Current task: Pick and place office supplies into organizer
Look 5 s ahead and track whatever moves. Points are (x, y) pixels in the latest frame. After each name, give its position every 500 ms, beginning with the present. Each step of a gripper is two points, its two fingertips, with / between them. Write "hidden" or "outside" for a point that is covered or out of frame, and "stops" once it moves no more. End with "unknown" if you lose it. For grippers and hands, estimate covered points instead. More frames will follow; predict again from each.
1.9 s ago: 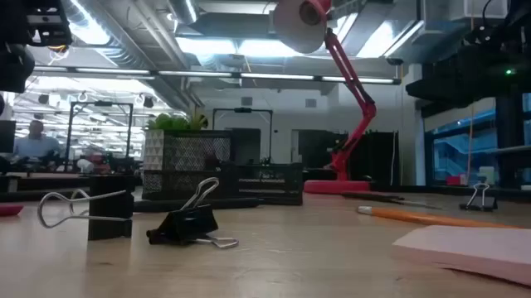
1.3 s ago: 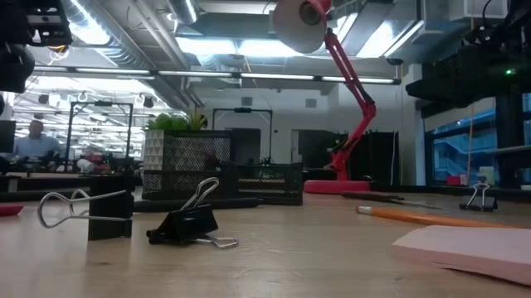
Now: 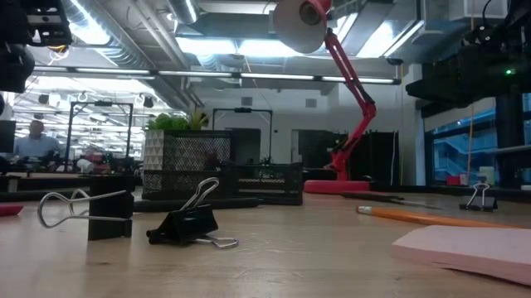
robot's left gripper: outside outside outside outside outside outside (127, 12)/(112, 7) (133, 10)/(122, 2) (134, 14)/(123, 7) (136, 20)/(125, 12) (149, 53)/(141, 45)

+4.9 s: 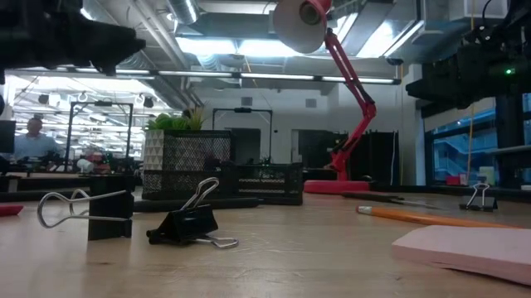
black pen: (56, 195) (56, 195) (56, 195) (56, 195) (56, 195) (56, 195) (56, 195) (56, 195) (63, 189) (96, 155) (128, 121)
robot's left gripper: (145, 45)/(137, 36) (159, 89)/(157, 84) (142, 104)/(141, 99) (95, 149)/(101, 147) (84, 181)/(90, 182) (82, 196)/(90, 200) (78, 203)/(85, 207) (77, 205)/(82, 207) (81, 205)/(82, 207) (85, 198)/(85, 199) (125, 148)/(125, 147)

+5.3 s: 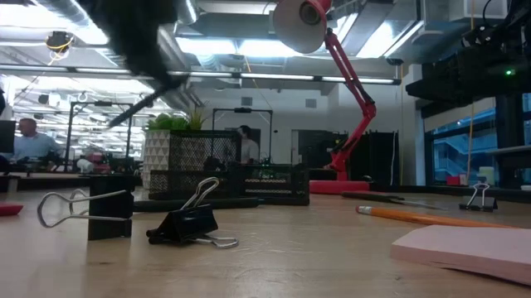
black pen: (148, 101) (187, 108) (226, 115) (219, 129) (212, 142) (209, 152) (209, 161) stops
robot's left gripper: (178, 82)/(178, 80) (229, 48)/(229, 47) (243, 101)/(243, 100) (230, 126)/(230, 126) (223, 137)/(223, 136) (221, 140)/(220, 139) (237, 99)/(234, 96) (216, 83)/(202, 76) (199, 139)/(190, 134) (178, 197)/(173, 195) (151, 210)/(145, 212)

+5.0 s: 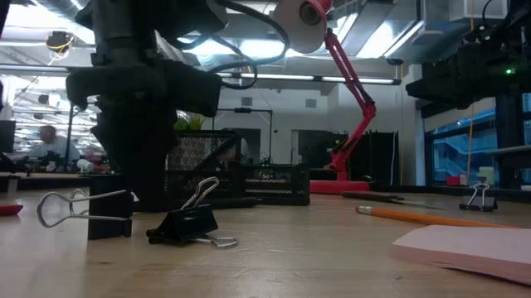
black pen: (192, 204) (197, 204) (197, 204) (188, 204) (171, 193) (196, 114) (224, 58) (230, 49) (231, 48) stops
robot's left gripper: (151, 210)/(145, 212) (141, 215)/(136, 217) (136, 224)/(134, 225) (120, 219)/(118, 219) (110, 188)/(108, 189) (149, 132)/(147, 132) (196, 77)/(196, 77) (215, 72)/(215, 72) (218, 81)/(217, 80) stops
robot's right gripper: (408, 89)/(410, 93) (408, 89)/(410, 93) (408, 89)/(410, 93) (408, 89)/(410, 93) (408, 89)/(410, 93) (408, 89)/(410, 93) (408, 89)/(410, 93) (408, 82)/(410, 87) (399, 53)/(397, 60) (323, 24)/(321, 29) (252, 7)/(253, 12)

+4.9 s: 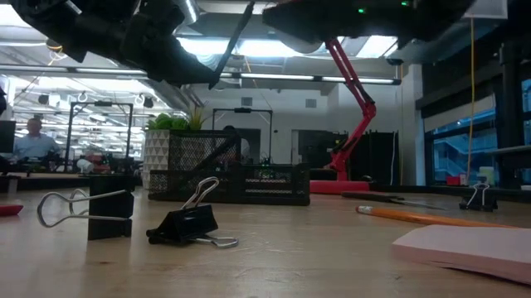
black pen: (231, 46) (230, 41) (230, 41) (232, 47) (232, 57) (223, 87) (218, 116) (217, 134) (218, 143) (219, 151) (219, 151)
robot's left gripper: (218, 79)/(218, 79) (218, 76)/(217, 75) (219, 73)/(219, 72) (220, 67)/(216, 63) (212, 33)/(206, 27) (210, 49)/(204, 45) (209, 51)/(204, 47) (208, 55)/(203, 50) (208, 55)/(203, 51) stops
robot's right gripper: (262, 10)/(262, 15) outside/(234, 5) (234, 4)/(234, 6) (234, 11)/(234, 13) (234, 22)/(234, 24) (225, 51)/(226, 53) (215, 88)/(215, 89) (213, 114)/(215, 115) (213, 123)/(215, 124) (213, 123)/(216, 125) (222, 107)/(225, 112)

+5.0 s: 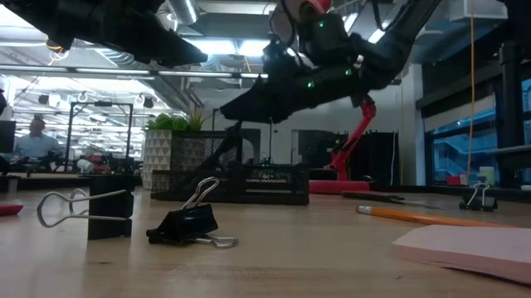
red eraser: (5, 210) (5, 210) (5, 210) (5, 210) hidden hidden (23, 191) (124, 155) (180, 151) (177, 167) (175, 182)
robot's left gripper: (207, 59)/(201, 55) (190, 78)/(179, 76) (145, 95)/(119, 90) (46, 173)/(1, 171) outside outside outside (151, 156)/(150, 156) (190, 156)/(189, 156) (186, 183)/(185, 183) (185, 189)/(184, 190)
robot's right gripper: (222, 107)/(225, 112) (273, 90)/(272, 97) (329, 83)/(327, 91) (331, 78)/(329, 87) (331, 78)/(329, 87) (331, 79)/(329, 87) (331, 79)/(329, 87) (333, 86)/(331, 93) (338, 98)/(335, 105) stops

